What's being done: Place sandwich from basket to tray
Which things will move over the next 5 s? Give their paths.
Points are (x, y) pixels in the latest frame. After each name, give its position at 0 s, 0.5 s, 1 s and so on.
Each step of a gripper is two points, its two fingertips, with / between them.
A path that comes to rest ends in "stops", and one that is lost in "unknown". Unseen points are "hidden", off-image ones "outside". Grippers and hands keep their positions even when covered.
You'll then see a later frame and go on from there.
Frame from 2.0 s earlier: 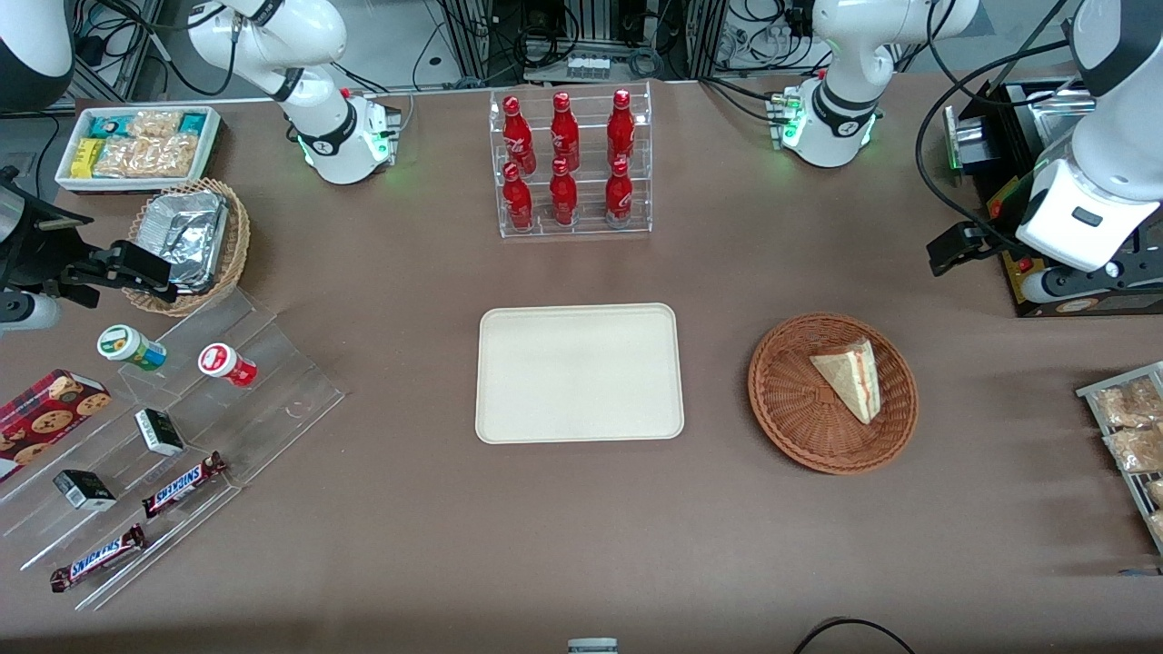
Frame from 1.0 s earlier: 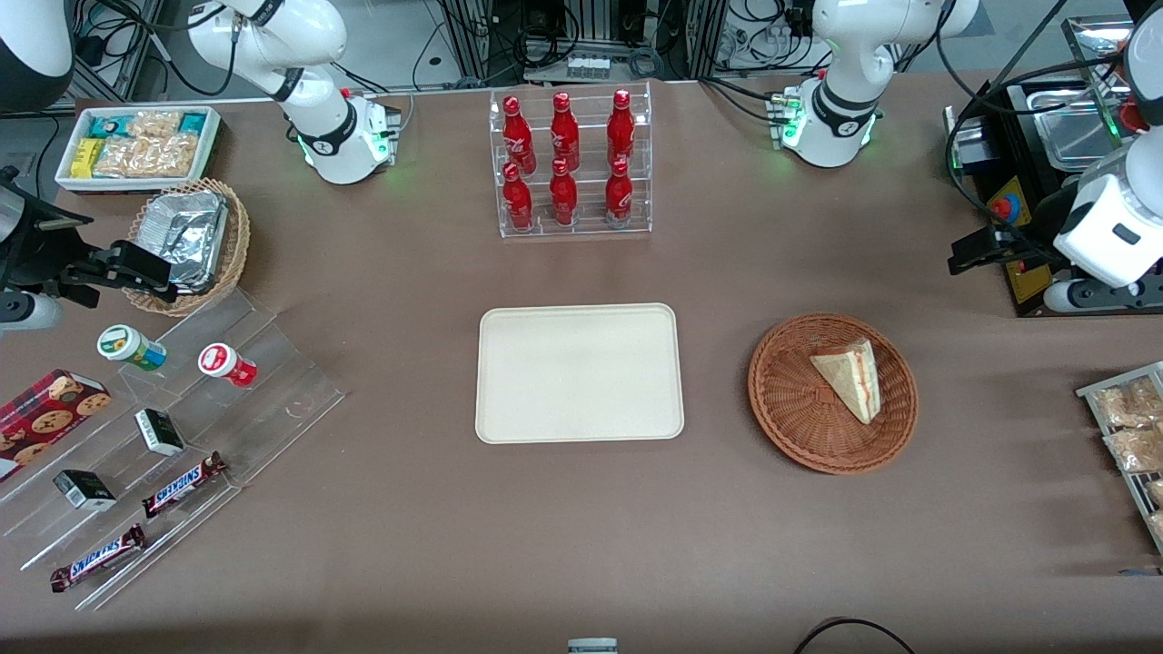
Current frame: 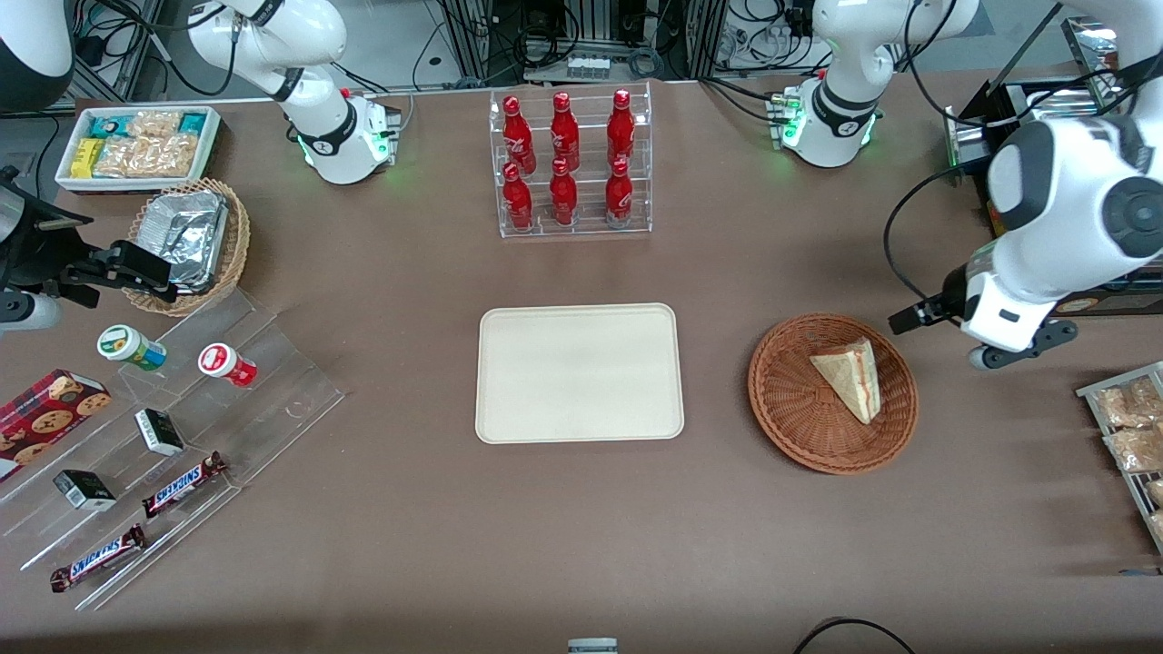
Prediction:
triangular sandwich: (850, 378) (850, 378) (850, 378) (850, 378) (850, 378) (854, 372) (865, 357) (821, 352) (758, 345) (674, 340) (636, 350)
gripper: (896, 328)/(948, 307) (871, 338)/(918, 313) (848, 347)/(896, 326) (841, 359)/(884, 339) (850, 354)/(868, 346) (861, 346)/(867, 344) (875, 327)/(880, 325) (829, 319)/(834, 318) (769, 311)/(774, 311) (676, 304)/(681, 304) (639, 320)/(644, 320)

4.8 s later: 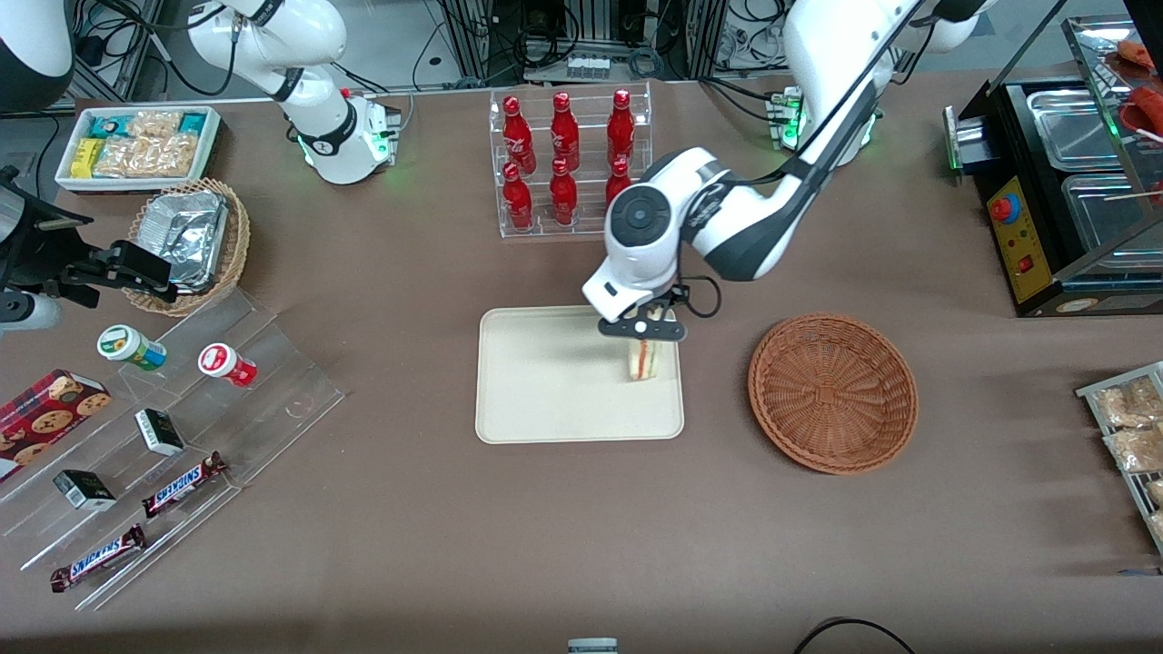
triangular sandwich: (642, 343) (628, 359) (625, 363) stops
gripper: (648, 308)/(653, 309) (629, 327)/(633, 327) (625, 332)/(629, 332) (624, 335)/(630, 335) (600, 338)/(640, 336) (591, 349)/(641, 343) (626, 374)/(681, 360) (712, 395)/(768, 375) (795, 377)/(855, 357) (858, 334)/(923, 315) (867, 300)/(933, 280)

